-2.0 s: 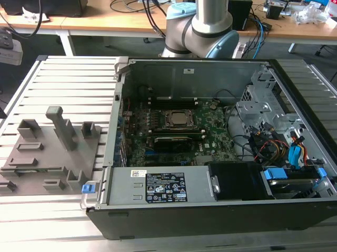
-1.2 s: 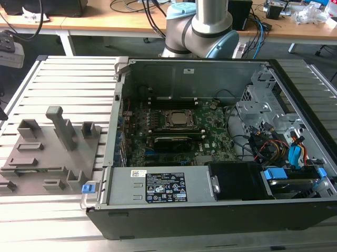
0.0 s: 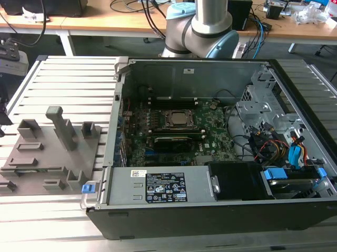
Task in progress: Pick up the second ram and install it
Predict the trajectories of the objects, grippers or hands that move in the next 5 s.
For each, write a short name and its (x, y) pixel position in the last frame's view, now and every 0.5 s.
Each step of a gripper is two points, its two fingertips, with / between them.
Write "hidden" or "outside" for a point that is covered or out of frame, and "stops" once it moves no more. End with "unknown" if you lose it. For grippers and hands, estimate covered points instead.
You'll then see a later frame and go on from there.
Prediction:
gripper: (5, 128)/outside (6, 129)/outside (7, 130)/(1, 140) (8, 131)/(2, 141) (9, 132)/(3, 143) (9, 134)/(4, 144) (10, 134)/(4, 145) (11, 135)/(5, 145) (11, 136)/(6, 146) (11, 141)/(5, 151) (9, 147)/(4, 157)

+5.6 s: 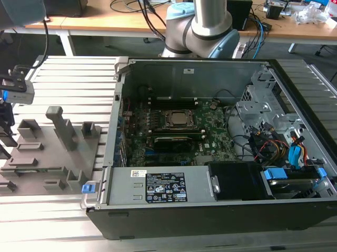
gripper: (11, 149)/(5, 160) (15, 150)/(10, 161) (19, 151)/(14, 162) (21, 152)/(16, 162) (22, 152)/(17, 163) (24, 153)/(19, 164) (25, 156)/(20, 167) (27, 158)/(22, 169) (28, 160)/(24, 170) (31, 164)/(27, 175) (33, 166)/(30, 177)

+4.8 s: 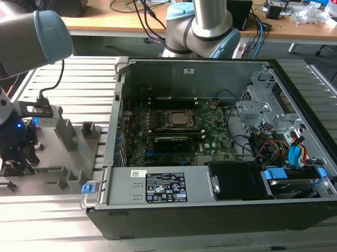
gripper: (33, 166)/(29, 176) (33, 166)/(30, 177) (34, 168)/(30, 179) (34, 169)/(31, 179) (33, 170)/(31, 177) (32, 173)/(32, 175) (32, 173)/(32, 175) (32, 173)/(32, 175) (32, 173)/(32, 175) (31, 171)/(30, 172) (30, 170)/(29, 171)

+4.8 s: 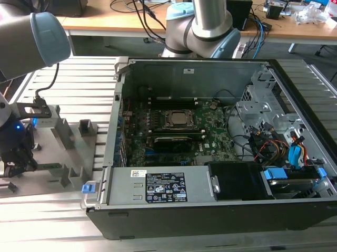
green RAM stick: (30, 167) (29, 167) (28, 165) (27, 164) (26, 162) (24, 159) (23, 157) (21, 155) (20, 153) (18, 151) (16, 148)
gripper: (30, 170)/(30, 172) (29, 169)/(29, 171) (28, 168)/(28, 170) (27, 166)/(26, 168) (25, 164)/(24, 165) (23, 161)/(22, 163) (21, 159)/(20, 161) (19, 157)/(19, 159) (18, 156)/(17, 157) (16, 154)/(16, 155) (14, 151)/(13, 152)

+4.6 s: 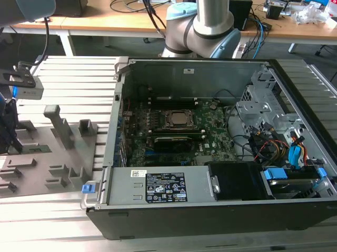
green RAM stick: (17, 150) (16, 148) (14, 146) (12, 143) (11, 141) (8, 138) (6, 134) (4, 130) (2, 126) (1, 121) (1, 116)
gripper: (16, 153)/(15, 155) (13, 150)/(13, 152) (12, 148)/(11, 150) (10, 146)/(9, 148) (8, 144)/(8, 146) (6, 141)/(5, 142) (4, 138)/(3, 140) (1, 135)/(1, 137) outside outside outside

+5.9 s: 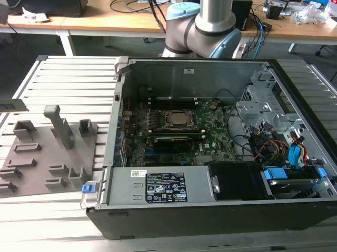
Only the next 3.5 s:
green RAM stick: (0, 106) (10, 103) (31, 98) (50, 94) (70, 93) (92, 92) (114, 92) (125, 91)
gripper: outside (16, 104)/(15, 105) (33, 99)/(32, 101) (58, 95)/(58, 96) (78, 94)/(78, 95) (95, 93)/(95, 95) (119, 92)/(119, 94) (131, 92)/(131, 94)

